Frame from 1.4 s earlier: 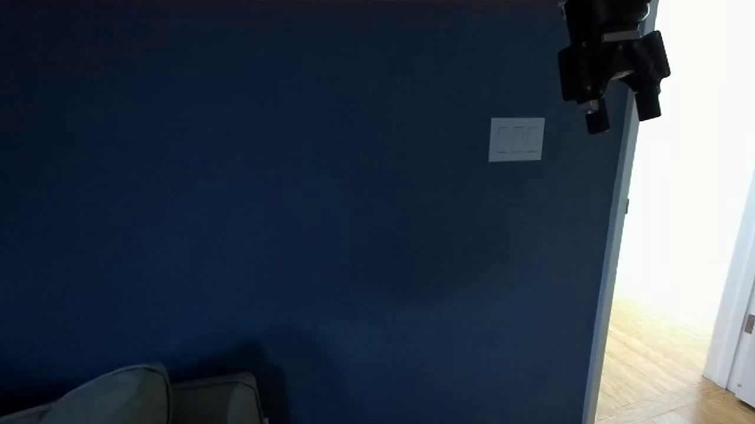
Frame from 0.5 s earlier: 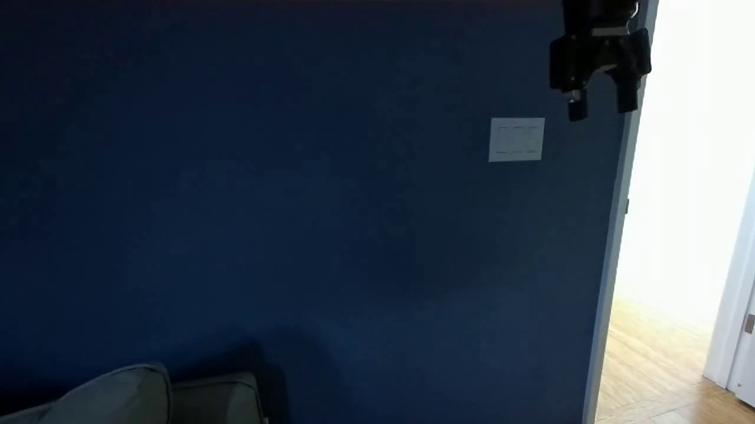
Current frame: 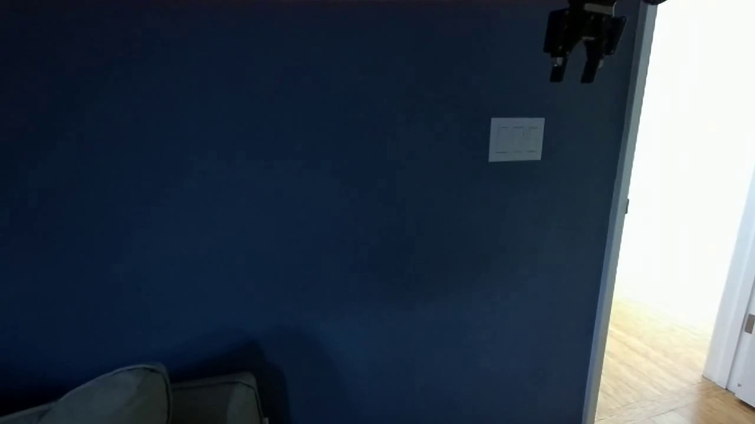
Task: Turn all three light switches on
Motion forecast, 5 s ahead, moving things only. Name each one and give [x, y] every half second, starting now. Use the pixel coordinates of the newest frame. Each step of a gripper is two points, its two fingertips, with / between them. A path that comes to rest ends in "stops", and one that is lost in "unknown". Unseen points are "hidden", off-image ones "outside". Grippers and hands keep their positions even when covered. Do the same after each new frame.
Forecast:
gripper: [588, 83]/[557, 82] [544, 100]/[535, 100] [524, 119]/[524, 119] [514, 132]/[514, 132] [508, 131]/[508, 131] [512, 135]/[511, 135] [521, 131]/[520, 131] [526, 134]/[525, 134] [521, 134]/[520, 134] [524, 140]/[524, 140] [541, 145]/[541, 145]

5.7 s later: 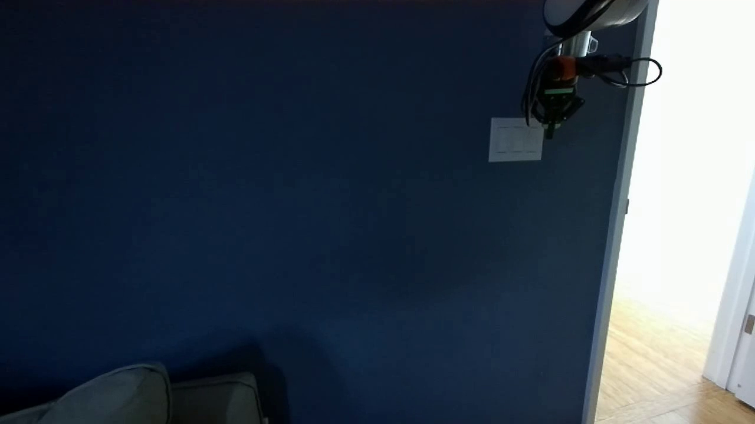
gripper: [548, 139]/[548, 139] [547, 135]/[546, 135] [541, 134]/[541, 134] [537, 135]/[536, 135] [535, 134]/[535, 134] [537, 137]/[536, 137] [536, 137]/[536, 137] [535, 134]/[535, 134] [540, 137]/[540, 137] [569, 119]/[554, 122] [587, 82]/[549, 83]

